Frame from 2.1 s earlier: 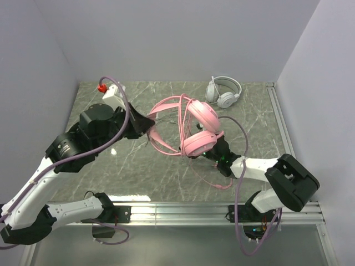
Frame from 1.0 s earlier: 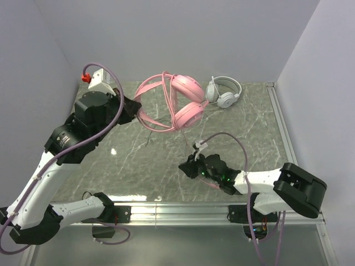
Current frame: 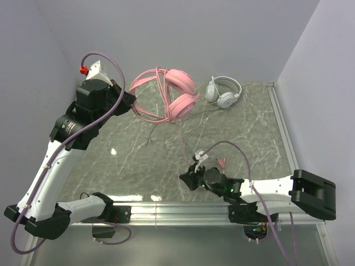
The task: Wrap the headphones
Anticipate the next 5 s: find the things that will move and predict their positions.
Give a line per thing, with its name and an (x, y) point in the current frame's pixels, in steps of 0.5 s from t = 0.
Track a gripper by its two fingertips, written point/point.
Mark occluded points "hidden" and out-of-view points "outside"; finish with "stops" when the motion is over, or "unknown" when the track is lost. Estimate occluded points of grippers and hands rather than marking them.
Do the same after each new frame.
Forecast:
pink headphones: (168, 95) (156, 101) (157, 108) (167, 122) (176, 136) (180, 145) (181, 147) (180, 148) (183, 157) (182, 167) (184, 166)
left gripper: (136, 98)/(135, 101) (129, 109)/(127, 113) (131, 115)/(130, 118) (145, 125)/(143, 128) (154, 138)/(152, 140) (158, 147)/(155, 149) (156, 154)/(153, 156) (156, 154)/(154, 156) (158, 156)/(155, 158) (155, 161)/(152, 163) (157, 156)/(154, 158)
right gripper: (180, 176)/(181, 178) (170, 184)/(172, 186) (183, 164)/(185, 167) (197, 143)/(198, 145) (191, 136)/(192, 139) (190, 133)/(191, 135) (194, 133)/(195, 135) (194, 132)/(195, 134) (195, 129)/(196, 131) (199, 126)/(201, 128) (201, 129)/(202, 130)

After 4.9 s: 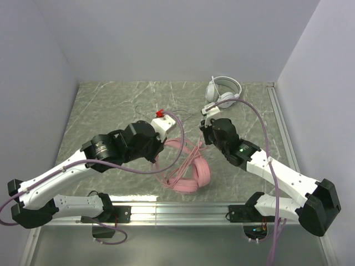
pink headphones: (184, 167) (185, 163) (187, 157) (192, 147) (195, 137) (197, 129) (199, 122) (200, 119) (199, 116) (199, 116) (196, 114)
left gripper: (156, 160)/(153, 162) (161, 144)/(158, 148) (162, 139)/(159, 142) (165, 130)/(162, 133) (165, 124)/(163, 127) (166, 119)/(164, 122) (167, 115)/(165, 118) (167, 113)/(165, 116) (166, 111)/(164, 115) (166, 111)/(164, 115) (164, 112)/(161, 115)
right gripper: (200, 127)/(202, 129) (201, 131)/(202, 134) (203, 135)/(204, 137) (206, 133)/(207, 135) (198, 140)/(200, 142) (202, 144)/(204, 146) (205, 148)/(206, 149) (201, 147)/(203, 149) (196, 146)/(198, 148) (197, 146)/(199, 148) (195, 150)/(197, 152)

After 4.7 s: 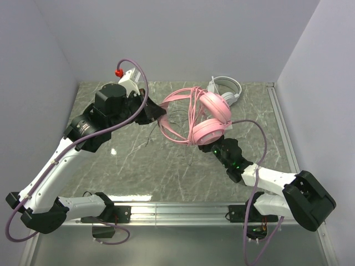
pink headphones: (199, 116) (192, 113) (186, 111) (182, 113) (179, 116) (179, 117) (181, 120) (182, 123) (183, 125) (185, 127) (186, 131)
left gripper: (166, 111)/(164, 115) (161, 112)/(159, 116) (156, 113)/(154, 117) (153, 118)/(152, 121) (154, 126)/(152, 129) (158, 135)/(156, 137) (162, 139)/(160, 142) (165, 142)/(163, 144) (166, 145)/(164, 147) (167, 148)/(164, 150) (169, 149)/(167, 152)
right gripper: (198, 146)/(200, 149) (193, 154)/(195, 156) (188, 161)/(190, 163) (183, 163)/(184, 165) (179, 159)/(180, 161) (180, 143)/(181, 144) (181, 134)/(182, 136) (181, 132)/(182, 134) (183, 134)/(184, 135) (185, 135)/(186, 136) (188, 137)/(190, 138)

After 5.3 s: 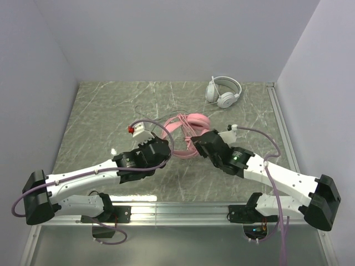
pink headphones: (187, 134) (196, 147) (202, 152) (199, 152) (194, 153) (193, 153) (193, 153) (194, 151) (195, 151) (195, 150) (193, 142)
left gripper: (171, 151)/(169, 153) (181, 165)/(179, 167) (193, 171)/(191, 173) (191, 170)/(189, 172) (188, 168)/(186, 171) (185, 166)/(183, 168) (185, 165)/(183, 167) (185, 164)/(183, 166) (187, 165)/(185, 167) (186, 162)/(184, 164) (181, 152)/(179, 155)
right gripper: (191, 138)/(192, 140) (196, 148)/(197, 150) (190, 150)/(191, 151) (187, 148)/(188, 150) (182, 151)/(183, 153) (189, 162)/(190, 164) (191, 166)/(193, 168) (193, 166)/(195, 168) (193, 163)/(195, 165) (196, 155)/(199, 158) (209, 144)/(212, 151)

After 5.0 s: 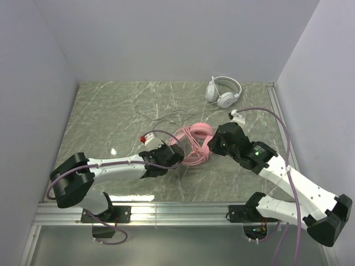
pink headphones: (193, 143) (179, 120) (140, 88) (108, 85) (110, 98) (109, 98) (109, 99) (106, 104) stops
left gripper: (182, 154)/(180, 156) (165, 134)/(163, 136) (129, 105)/(127, 107) (99, 101)/(98, 104) (101, 111)/(99, 116) (98, 106)/(97, 117) (97, 99)/(95, 119) (99, 93)/(94, 118) (120, 86)/(112, 109) (168, 62)/(179, 82) (186, 76)/(192, 96)
right gripper: (208, 145)/(212, 151) (215, 141)/(217, 148) (213, 140)/(215, 146) (208, 139)/(211, 145) (208, 139)/(212, 146) (209, 141)/(214, 148) (210, 142)/(214, 149) (209, 143)/(213, 150) (209, 140)/(214, 146) (216, 120)/(224, 126) (218, 93)/(226, 99)

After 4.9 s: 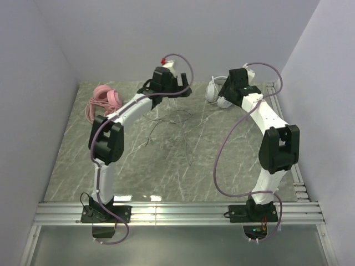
white headphones: (223, 93) (223, 93) (223, 93) (222, 102) (212, 121) (207, 138) stops
left gripper: (184, 74)/(191, 94) (199, 86)/(201, 105) (197, 82)/(203, 100) (192, 82)/(200, 100) (183, 72)/(195, 91) (180, 84)/(191, 104) (187, 85)/(198, 105) (199, 94)/(202, 114) (205, 101)/(202, 119) (206, 105)/(201, 122) (207, 106)/(203, 122)
right gripper: (219, 95)/(226, 101) (215, 84)/(223, 87) (215, 88)/(218, 89) (215, 98)/(219, 100) (206, 114)/(209, 116) (198, 132)/(202, 135) (201, 133)/(208, 138) (215, 130)/(221, 137) (216, 130)/(222, 138) stops

